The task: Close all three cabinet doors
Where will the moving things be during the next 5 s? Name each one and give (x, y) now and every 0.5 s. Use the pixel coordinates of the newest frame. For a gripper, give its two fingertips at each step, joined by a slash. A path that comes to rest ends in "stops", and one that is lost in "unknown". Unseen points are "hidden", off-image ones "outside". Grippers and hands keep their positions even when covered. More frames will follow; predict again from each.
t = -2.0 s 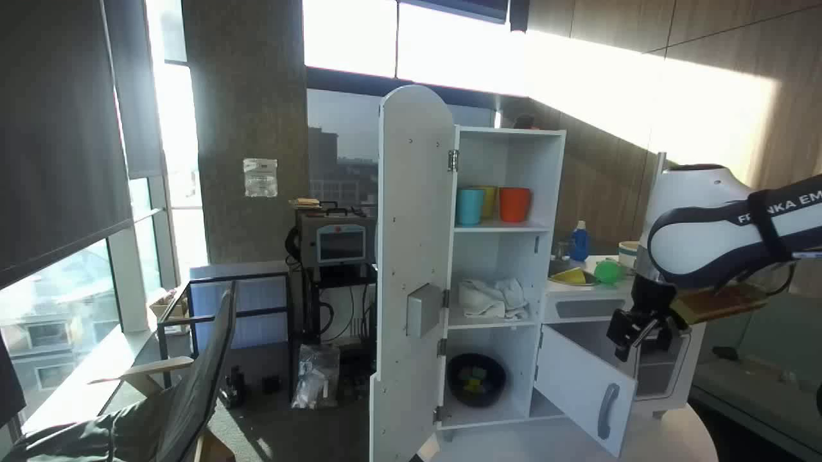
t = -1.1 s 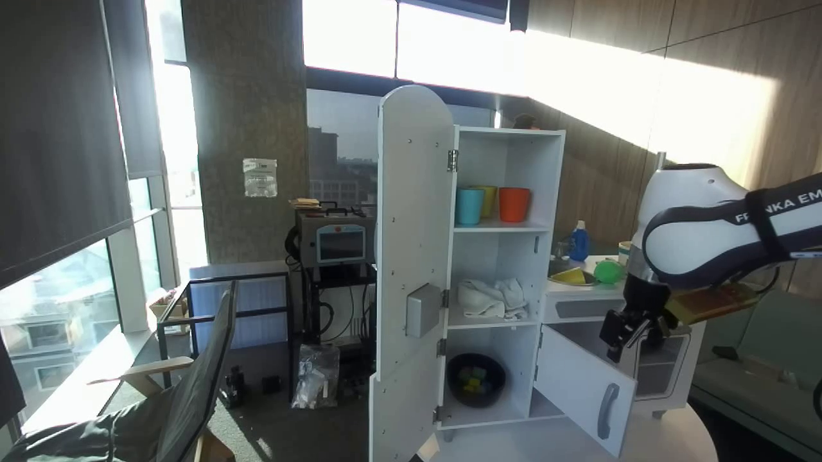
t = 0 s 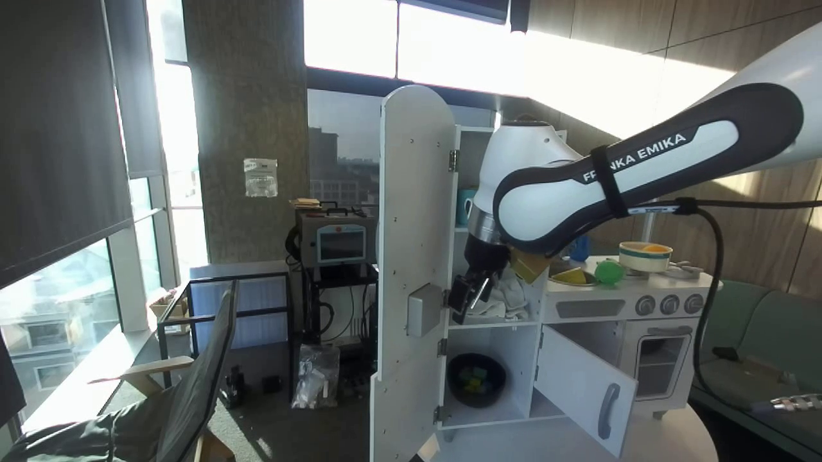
tall white arched fridge door: (415, 226) (415, 226) (415, 226) (415, 226) (415, 226) (415, 226) (415, 226) (416, 226) (425, 227) (440, 229) (462, 230)
gripper: (482, 299)/(460, 321) (469, 281)/(443, 301) (446, 285)/(416, 311) (431, 288)/(391, 313) (411, 278)/(368, 298) (379, 291)/(338, 313) (351, 283)/(318, 309) (344, 283)/(322, 321) (363, 263)/(351, 302) (382, 259)/(361, 295) (430, 255)/(398, 286)

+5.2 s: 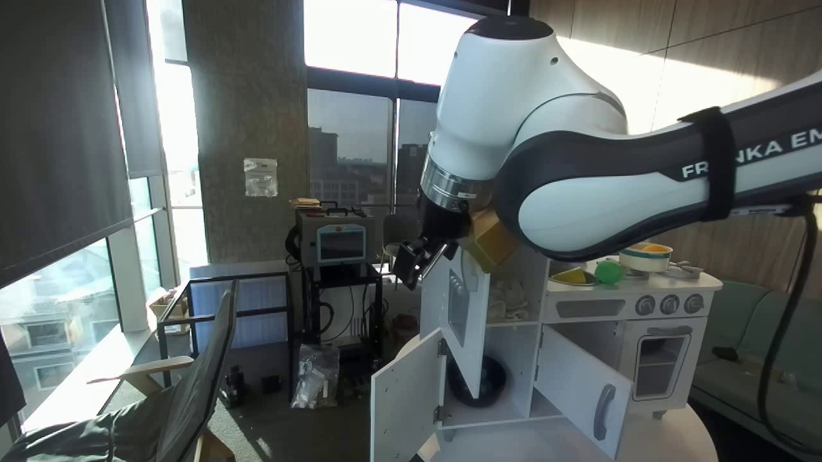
tall white arched fridge door: (473, 230) (498, 228) (510, 225) (511, 222) stops
gripper: (445, 256)/(410, 284) (493, 241)/(451, 258) (541, 228)/(498, 242) (547, 227)/(510, 243) (527, 225)/(497, 241) (522, 227)/(496, 245) (514, 223)/(490, 241) (488, 252)/(463, 268) (481, 307)/(449, 315) (475, 314)/(440, 313) (452, 343)/(414, 345)

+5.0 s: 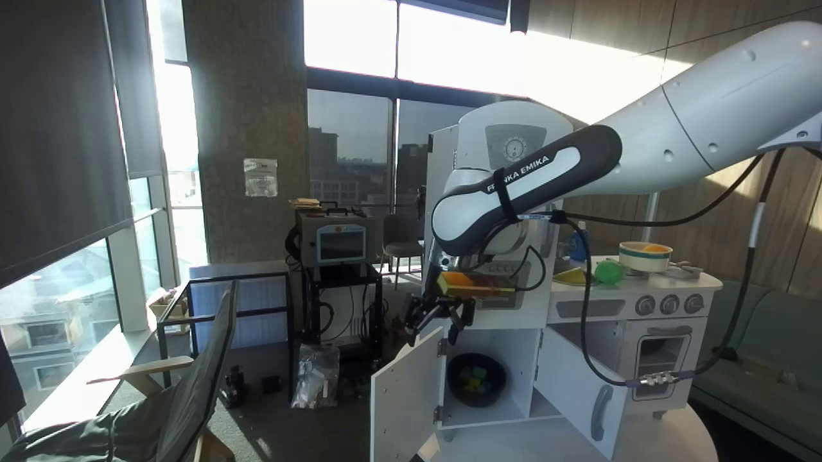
small white freezer door: (406, 403) (406, 403) (406, 403) (420, 405) (436, 407) (453, 407) (476, 403) (491, 398) (490, 391) (489, 383) (488, 380)
gripper: (452, 343)/(414, 345) (425, 346)/(390, 355) (411, 342)/(379, 354) (412, 348)/(382, 360) (423, 351)/(392, 361) (444, 357)/(413, 365) (462, 370)/(430, 381) (484, 384)/(453, 399) (517, 373)/(489, 390) (542, 360)/(516, 378) (541, 369)/(514, 385)

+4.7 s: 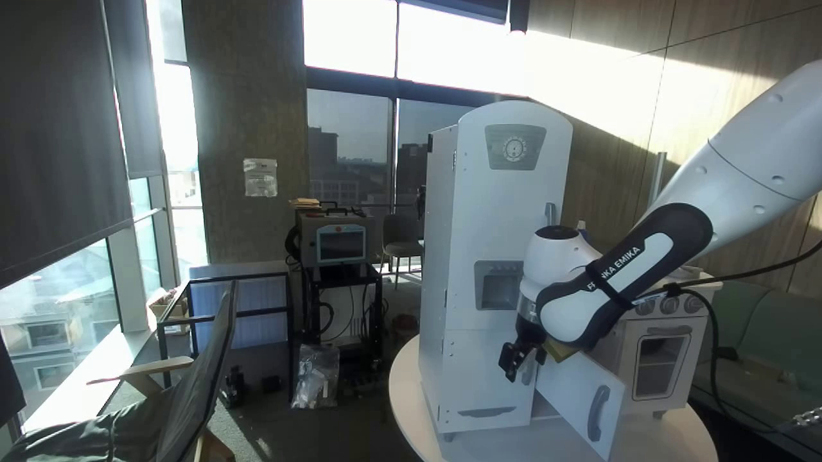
white cabinet door with gray handle: (578, 390) (578, 390) (582, 389) (590, 384) stops
gripper: (539, 362)/(512, 379) (555, 377)/(525, 393) (594, 391)/(558, 403) (632, 382)/(591, 393) (646, 361)/(605, 372) (640, 355)/(598, 359) (645, 350)/(602, 360) (597, 364)/(555, 375) (573, 353)/(534, 363) (556, 324)/(519, 333) (539, 312)/(505, 322)

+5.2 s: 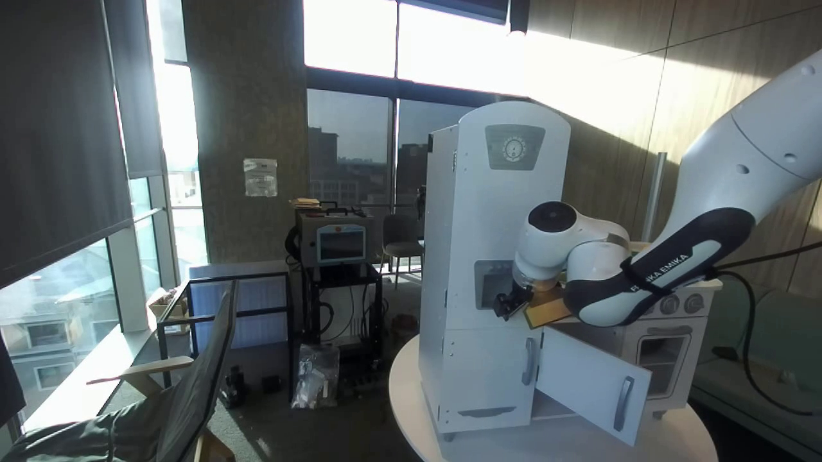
gripper: (538, 306)/(506, 318) (539, 304)/(507, 316) (537, 335)/(503, 344) (547, 373)/(509, 381) (553, 391)/(513, 396) (564, 399)/(524, 405) (605, 394)/(563, 402) (642, 376)/(598, 384) (651, 368)/(608, 374) (644, 362)/(602, 363) (648, 356)/(607, 354)

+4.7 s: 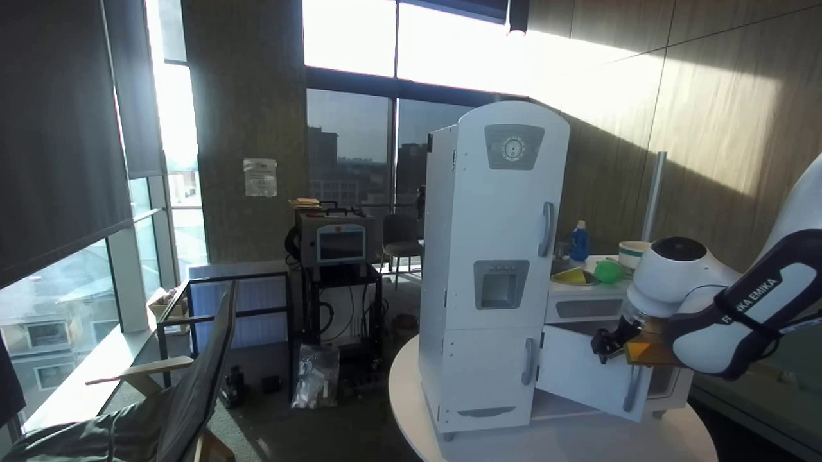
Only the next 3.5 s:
white cabinet door with gray handle: (595, 372) (591, 365) (585, 359) stops
gripper: (645, 362)/(604, 362) (646, 353)/(606, 350) (638, 356)/(600, 354) (635, 348)/(599, 348) (632, 341)/(597, 342) (626, 353)/(591, 353) (650, 411)/(608, 408) (634, 401)/(591, 396)

